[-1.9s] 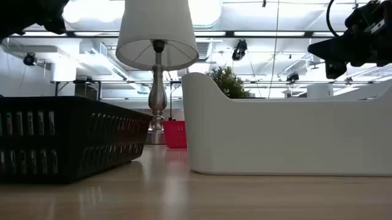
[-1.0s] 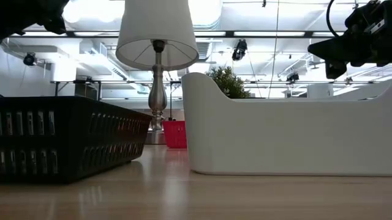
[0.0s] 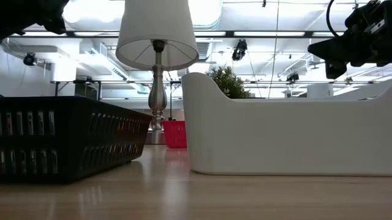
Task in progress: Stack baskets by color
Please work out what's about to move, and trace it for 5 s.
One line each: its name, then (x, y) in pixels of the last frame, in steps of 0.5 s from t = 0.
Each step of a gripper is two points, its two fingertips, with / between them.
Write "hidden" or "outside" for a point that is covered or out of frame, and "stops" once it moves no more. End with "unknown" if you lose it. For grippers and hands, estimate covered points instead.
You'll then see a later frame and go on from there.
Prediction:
robot's right gripper: (308, 59)/(308, 59) (308, 59)/(308, 59) (308, 59)/(308, 59) (307, 47)/(307, 47) (307, 44)/(307, 44) (302, 26)/(302, 26) (286, 32)/(286, 32) (264, 30)/(264, 30) (247, 39)/(247, 39) (287, 65)/(287, 65) (302, 83)/(295, 87)

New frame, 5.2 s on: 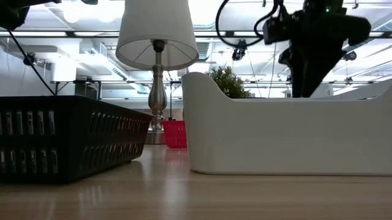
white plastic basket with handle slots: hidden hidden hidden hidden (299, 90) (328, 47) (377, 37) (391, 45) (391, 66) (391, 79) hidden
robot's right gripper: (304, 96)/(296, 98) (300, 119)/(294, 118) (298, 120)/(298, 120) (295, 105)/(295, 105) (300, 74)/(300, 74) (338, 24)/(338, 24) outside outside outside outside outside

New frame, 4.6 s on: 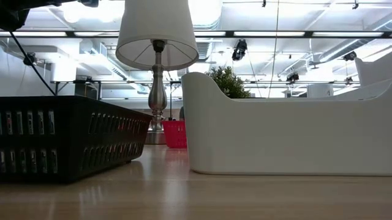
robot's right gripper: outside outside outside outside outside (347, 12)/(347, 12) (262, 33)/(262, 33) (198, 36)/(198, 36) (214, 89)/(214, 89) (203, 95)/(205, 95) (198, 118)/(199, 116)

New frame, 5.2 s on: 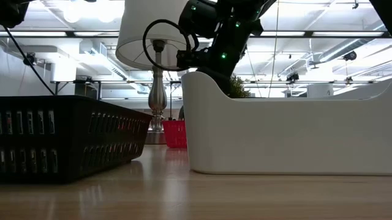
red slotted plastic basket: (195, 134) (195, 134) (199, 126) (210, 108) (248, 97) (285, 99) (290, 110) (290, 114) hidden hidden hidden
robot's right gripper: (198, 119)/(199, 117) (196, 125)/(197, 123) (197, 125)/(197, 125) (202, 104)/(202, 104) (253, 78)/(253, 78) (289, 90)/(289, 90) (291, 99)/(291, 99) (290, 101)/(290, 101) (289, 101)/(289, 101) (284, 101)/(284, 101) (288, 106)/(287, 105)

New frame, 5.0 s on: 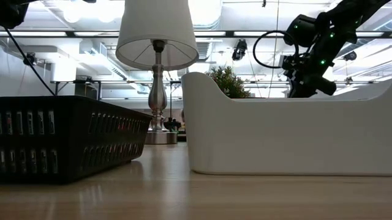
robot's left gripper: outside outside outside outside (139, 12)/(139, 12) (104, 82)/(104, 82) (95, 99)/(96, 99) (96, 103)/(105, 102) (99, 118)/(107, 117) (98, 127)/(105, 126) (101, 126)/(101, 126)
robot's right gripper: (288, 106)/(287, 105) (287, 105)/(286, 104) (288, 112)/(288, 112) (279, 90)/(279, 90) (272, 67)/(272, 67) (273, 58)/(273, 58) (276, 63)/(276, 63) stops

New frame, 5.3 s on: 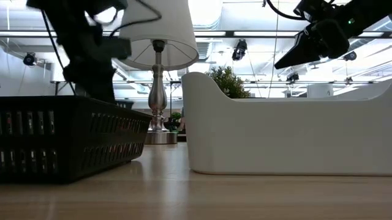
black slotted plastic basket: (84, 117) (60, 70) (42, 32) hidden hidden hidden hidden hidden hidden hidden hidden
robot's left gripper: (111, 106)/(111, 106) (81, 54)/(81, 54) outside outside outside outside outside outside outside outside outside
robot's right gripper: (276, 65)/(276, 65) (277, 70)/(277, 70) (278, 72)/(278, 72) (280, 75)/(280, 75) stops

